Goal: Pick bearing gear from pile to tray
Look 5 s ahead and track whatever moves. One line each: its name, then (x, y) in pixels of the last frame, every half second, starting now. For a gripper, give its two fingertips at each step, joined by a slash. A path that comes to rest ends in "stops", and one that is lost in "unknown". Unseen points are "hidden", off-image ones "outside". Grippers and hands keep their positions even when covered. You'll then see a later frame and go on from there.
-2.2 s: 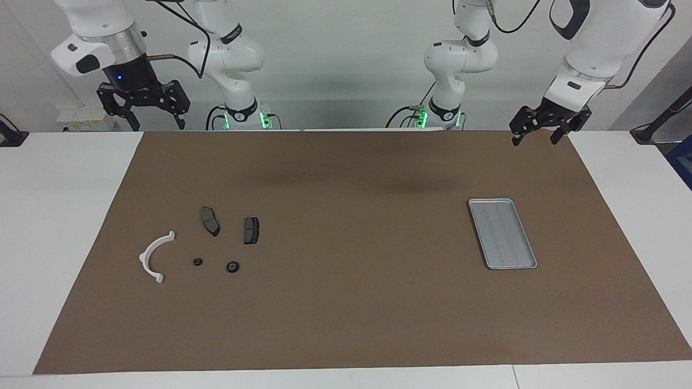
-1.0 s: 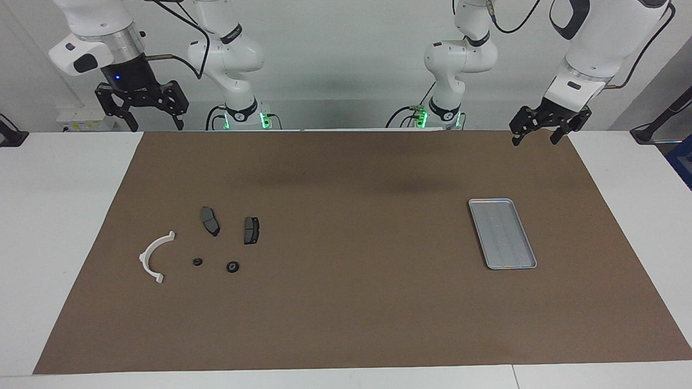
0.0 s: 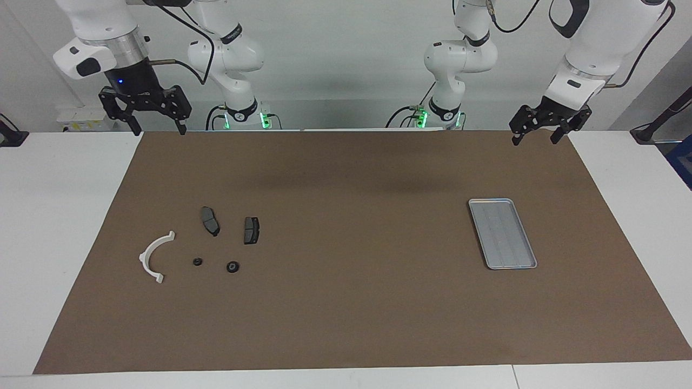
robot's left gripper: (517, 142)/(553, 140) (518, 142)/(554, 141) (522, 152)/(557, 150) (521, 153)/(555, 150) (504, 143)/(539, 142) (497, 147)/(531, 147) (490, 153)/(525, 153) stops
robot's right gripper: (140, 133)/(182, 132) (154, 159)/(193, 161) (183, 201)/(218, 206) (205, 231)/(236, 239) (212, 246)/(241, 254) (218, 257)/(245, 266) (218, 263)/(245, 273) (220, 267)/(242, 276) (225, 268)/(240, 276) stops

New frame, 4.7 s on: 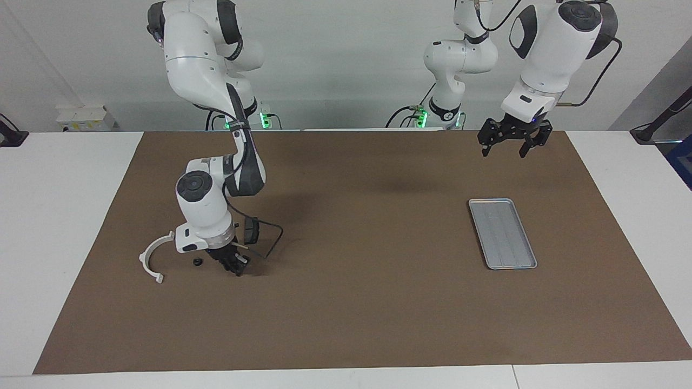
larger black bearing gear: (232, 267) (233, 263) (255, 238) (278, 213) (303, 188) (345, 169) (364, 172) (366, 187) (368, 197) (371, 204) (374, 209)
robot's right gripper: (229, 269)/(239, 274) (227, 265)/(237, 270) (213, 244)/(225, 249) (232, 217)/(245, 221) (297, 189)/(310, 193) (342, 167)/(355, 171) (356, 169)/(368, 173) (358, 190)/(369, 194) (368, 198)/(378, 203) (369, 207)/(379, 211) (368, 211)/(377, 214)

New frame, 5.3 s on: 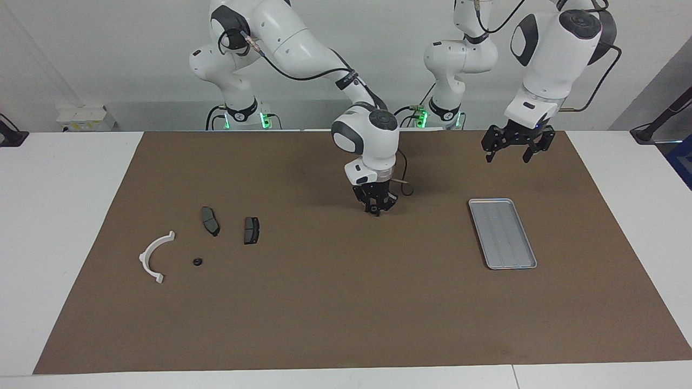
robot's left gripper: (491, 160)/(525, 160) (488, 161)/(522, 161) (486, 163)/(520, 163) (433, 176)/(465, 173) (387, 198)/(416, 192) (373, 212)/(401, 206) (368, 214)/(395, 209) (357, 209)/(383, 205) (359, 210)/(385, 206) (361, 211)/(383, 208) (368, 211)/(377, 210)
robot's right gripper: (368, 211)/(378, 215) (361, 209)/(383, 217) (343, 212)/(370, 224) (297, 219)/(329, 228) (234, 240)/(269, 245) (194, 247)/(230, 250) (174, 248)/(208, 251) (171, 251)/(204, 255) (176, 252)/(206, 259) (181, 254)/(209, 261) (185, 253)/(210, 260)

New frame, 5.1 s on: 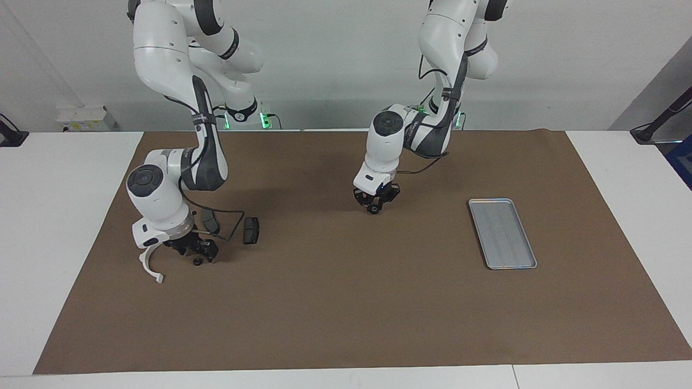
larger black bearing gear: (374, 210) (432, 198) (506, 195) (503, 201) (502, 203) (502, 205) (501, 210) (497, 213) stops
smaller black bearing gear: (198, 261) (198, 261) (198, 261) (198, 261) (197, 261) (193, 255) (187, 228) (232, 197) (282, 175) (323, 170) (342, 180)
robot's left gripper: (369, 211)/(378, 209) (427, 198)/(439, 197) (510, 192)/(522, 193) (498, 200)/(509, 202) (495, 202)/(506, 204) (497, 205)/(508, 206) (496, 210)/(506, 211) (492, 213)/(502, 214) (490, 215)/(500, 216) (483, 212)/(508, 216) (488, 214)/(515, 217)
robot's right gripper: (184, 253)/(210, 260) (182, 255)/(208, 262) (185, 258)/(205, 264) (191, 262)/(200, 265) (192, 263)/(199, 265) (187, 257)/(194, 258) (180, 228)/(189, 229) (209, 194)/(219, 195) (284, 172)/(292, 174) (322, 168)/(330, 171) (341, 182)/(348, 184)

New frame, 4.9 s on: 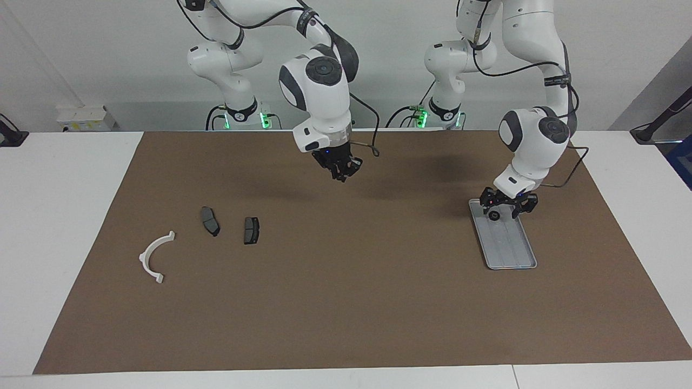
smaller black bearing gear: (341, 177) (345, 187) (348, 195) (351, 202) stops
robot's left gripper: (487, 213)/(513, 217) (486, 214)/(513, 216) (473, 214)/(503, 215) (466, 215)/(495, 215) (465, 215)/(494, 216) (460, 216)/(489, 215) (407, 208)/(435, 206) (372, 196)/(399, 192) (351, 199)/(378, 195) (343, 206)/(370, 201) (340, 204)/(367, 199)
robot's right gripper: (336, 178)/(343, 180) (344, 188)/(351, 191) (343, 196)/(350, 199) (348, 203)/(355, 205) (346, 202)/(357, 207) (330, 199)/(354, 212) (302, 194)/(331, 207) (247, 188)/(281, 196) (198, 193)/(235, 196) (188, 192)/(226, 194) (191, 191)/(229, 193)

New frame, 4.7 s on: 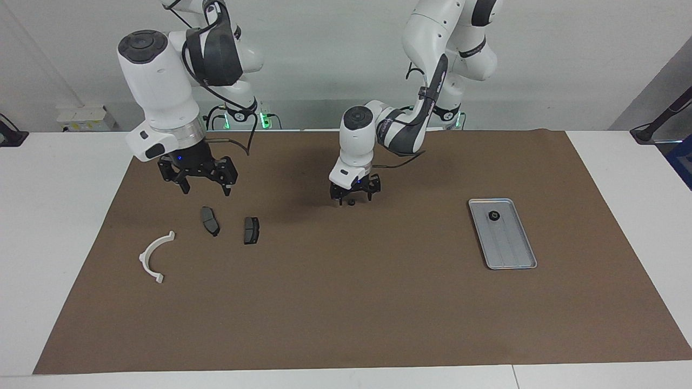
smaller black bearing gear: (351, 202) (351, 202) (351, 202) (352, 202) (370, 207) (443, 204) (500, 213) (508, 227) (506, 239) stops
robot's left gripper: (341, 205)/(367, 200) (341, 204)/(368, 200) (342, 204)/(367, 199) (346, 204)/(360, 202) (357, 210)/(364, 208) (440, 201)/(448, 200) (509, 212)/(517, 212) (502, 231)/(510, 231) (502, 240)/(509, 240) stops
robot's right gripper: (189, 191)/(227, 193) (190, 192)/(228, 192) (175, 193)/(214, 194) (174, 191)/(213, 191) (172, 169)/(212, 167) (168, 161)/(208, 160) (172, 150)/(211, 149) stops

